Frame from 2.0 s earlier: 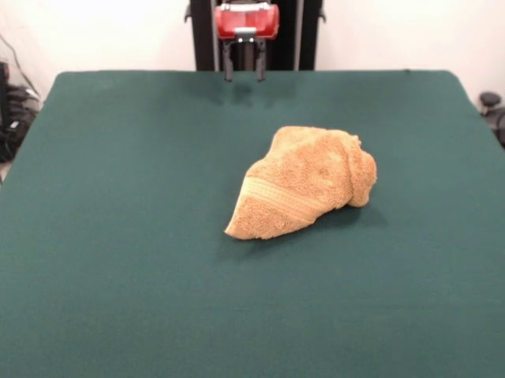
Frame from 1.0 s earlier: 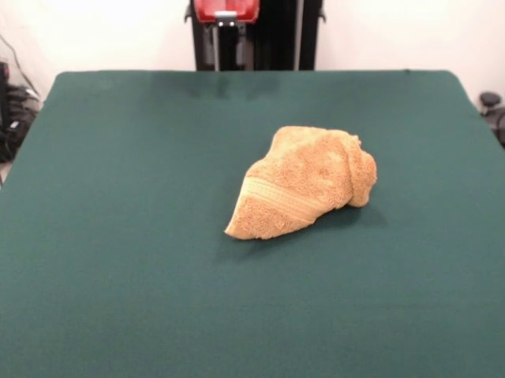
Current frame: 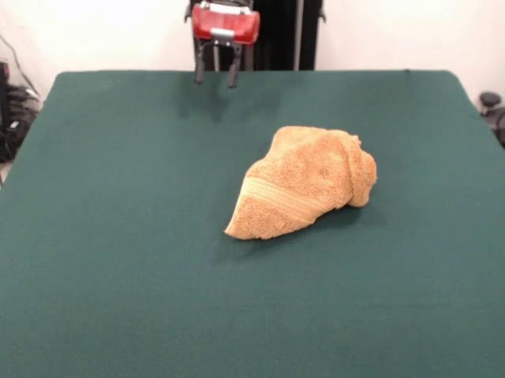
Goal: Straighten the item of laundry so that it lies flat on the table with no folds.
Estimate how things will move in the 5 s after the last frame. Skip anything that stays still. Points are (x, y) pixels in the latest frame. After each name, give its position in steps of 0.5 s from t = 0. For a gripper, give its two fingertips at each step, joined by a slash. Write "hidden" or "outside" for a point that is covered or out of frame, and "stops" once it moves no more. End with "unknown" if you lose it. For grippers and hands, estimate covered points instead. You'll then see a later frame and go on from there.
robot gripper: (198, 83)/(232, 87) (202, 95)/(238, 99) (206, 107)/(241, 111) (226, 121)/(260, 123) (234, 128)/(267, 128) (234, 129)/(267, 129) (237, 130)/(270, 129) (241, 128)/(274, 127) (246, 124)/(279, 122) (251, 114)/(284, 114) (246, 112)/(279, 111)

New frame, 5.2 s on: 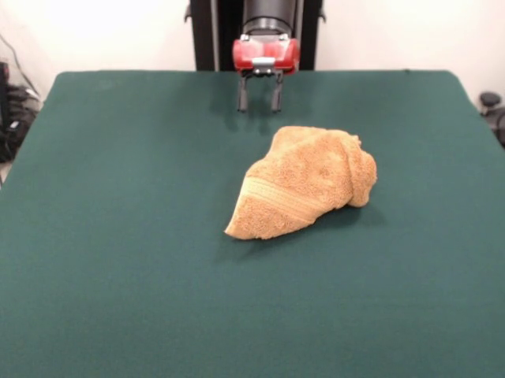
robot gripper: (242, 111)/(275, 111) (232, 121)/(266, 122) (225, 133)/(259, 135) (219, 144)/(253, 146) (220, 144)/(254, 146) (220, 144)/(254, 146) (220, 144)/(254, 148) (220, 144)/(254, 149) (221, 146)/(255, 151) (224, 147)/(259, 152) (226, 145)/(262, 150)

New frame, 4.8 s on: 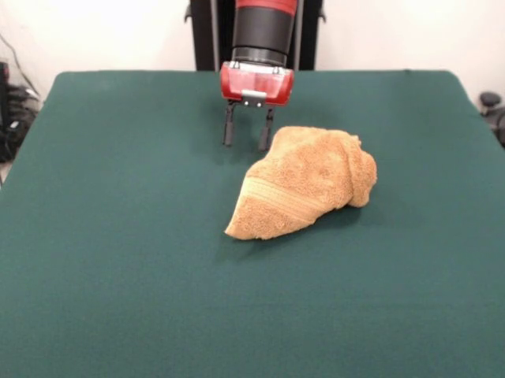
robot gripper: (227, 146)/(263, 150) (224, 145)/(260, 150) (222, 156)/(257, 161) (223, 165)/(259, 169) (223, 165)/(259, 169) (225, 165)/(260, 169) stops

